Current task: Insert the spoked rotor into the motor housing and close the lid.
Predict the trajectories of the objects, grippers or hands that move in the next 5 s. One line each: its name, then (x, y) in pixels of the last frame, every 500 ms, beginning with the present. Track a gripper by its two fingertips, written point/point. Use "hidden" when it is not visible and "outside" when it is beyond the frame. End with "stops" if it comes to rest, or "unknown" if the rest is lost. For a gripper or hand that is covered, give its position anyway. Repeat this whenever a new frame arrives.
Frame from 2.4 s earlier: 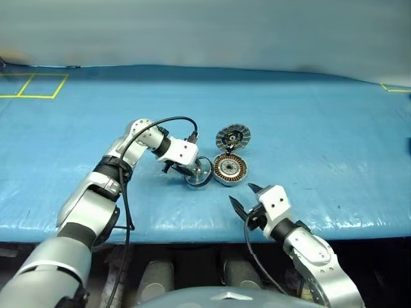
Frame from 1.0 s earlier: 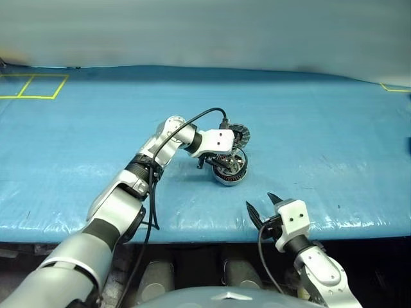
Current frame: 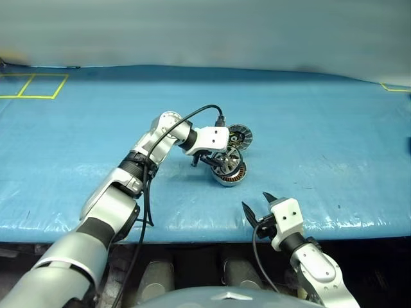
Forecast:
round motor lid: (235, 138) (235, 138) (235, 138) (233, 138) (232, 138) (231, 139) (233, 139) (236, 139) (239, 141) (240, 156) (236, 166)
left gripper: (224, 165)/(228, 158) (229, 167)/(235, 151) (233, 169)/(240, 141) (221, 171)/(220, 148) (213, 178)/(206, 159) (209, 179)/(197, 162) (206, 166)/(194, 151) (197, 134)/(187, 126) (236, 127)/(233, 122) (247, 149)/(247, 143) (232, 166)/(234, 160)
right gripper: (241, 201)/(263, 192) (242, 202)/(263, 193) (241, 200)/(262, 190) (232, 170)/(251, 161) (226, 166)/(235, 160) (223, 162)/(226, 159) (229, 158)/(232, 155) (232, 166)/(235, 164) (232, 204)/(234, 201) (240, 206)/(242, 204) (239, 198)/(242, 196)

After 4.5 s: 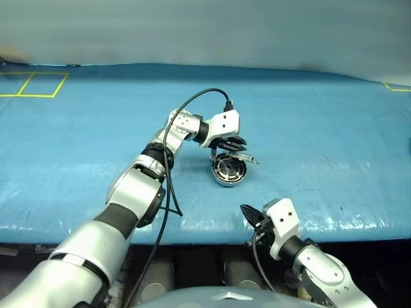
round motor housing: (229, 170) (230, 170) (228, 169) (226, 169) (227, 169) (225, 168) (223, 167) stops
round motor lid: (240, 156) (236, 166) (234, 165) (229, 165) (230, 166) (226, 165) (223, 163) (224, 164) (221, 165) stops
left gripper: (247, 149)/(247, 143) (232, 166)/(234, 160) (225, 169)/(226, 162) (206, 172)/(206, 166) (197, 180)/(195, 174) (196, 179)/(194, 173) (198, 177)/(195, 172) (199, 176)/(196, 170) stops
right gripper: (240, 206)/(242, 204) (239, 198)/(242, 196) (241, 186)/(246, 183) (238, 170)/(249, 162) (222, 169)/(239, 154) (215, 166)/(231, 152) (210, 163)/(226, 151) (212, 164)/(227, 151) (208, 164)/(224, 153) stops

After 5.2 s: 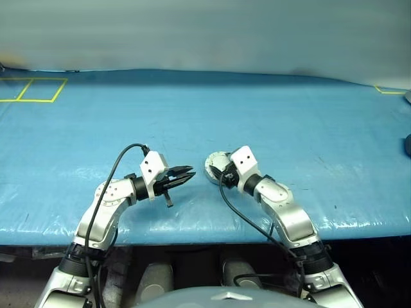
round motor housing: (222, 169) (222, 170) (224, 171) (225, 173) (227, 174) (228, 175) (228, 174) (228, 172) (228, 171) (226, 168) (221, 156)
round motor lid: (222, 166) (222, 167) (224, 168) (226, 169) (228, 170) (229, 171) (229, 170) (228, 169) (228, 168) (226, 165) (221, 154)
left gripper: (196, 173)/(193, 167) (202, 171)/(199, 166) (208, 168)/(206, 163) (215, 166)/(213, 161) (218, 166)/(216, 162) (219, 165)/(217, 163) (218, 164)/(216, 162) (217, 164)/(215, 161) (214, 164)/(213, 161) (209, 162)/(207, 159) (193, 153)/(191, 152)
right gripper: (209, 166)/(226, 155) (209, 166)/(226, 156) (211, 167)/(228, 157) (212, 169)/(229, 158) (214, 169)/(232, 159) (214, 170)/(234, 159) (221, 167)/(243, 160) (239, 165)/(257, 168) (235, 171)/(242, 176) (232, 172)/(233, 178) (228, 161)/(229, 167)

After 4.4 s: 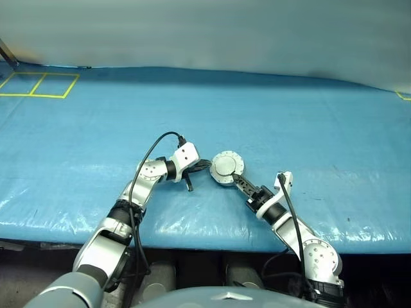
round motor housing: (227, 170) (222, 158) (217, 146) (209, 141) (202, 141) (195, 141) (194, 141) (196, 140) (197, 140) (175, 140) (137, 140)
round motor lid: (227, 167) (222, 156) (217, 145) (209, 139) (202, 139) (194, 139) (193, 139) (195, 139) (197, 139) (174, 138) (136, 138)
left gripper: (212, 164)/(211, 161) (196, 155)/(194, 153) (180, 146)/(177, 145) (177, 141)/(175, 143) (188, 135)/(186, 140) (199, 129)/(198, 138) (200, 127)/(198, 138) (201, 130)/(199, 139) (203, 133)/(201, 139) (181, 134)/(180, 140) (145, 133)/(145, 141)
right gripper: (232, 174)/(234, 180) (228, 163)/(230, 170) (224, 152)/(226, 159) (218, 146)/(220, 153) (211, 146)/(214, 153) (204, 146)/(207, 152) (203, 144)/(206, 151) (203, 142)/(206, 150) (202, 140)/(206, 148) (211, 143)/(220, 151) (224, 150)/(243, 153)

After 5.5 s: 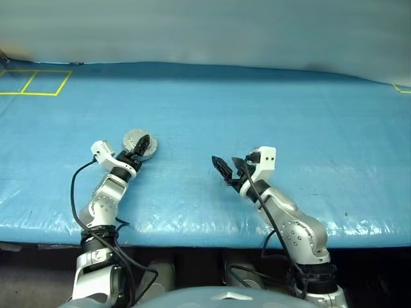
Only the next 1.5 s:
left gripper: (149, 134)/(148, 145) (113, 136)/(111, 139) (176, 132)/(152, 122) (179, 155)/(152, 152)
right gripper: (212, 156)/(232, 157) (213, 159)/(234, 158) (235, 152)/(260, 146) (241, 167)/(270, 164)

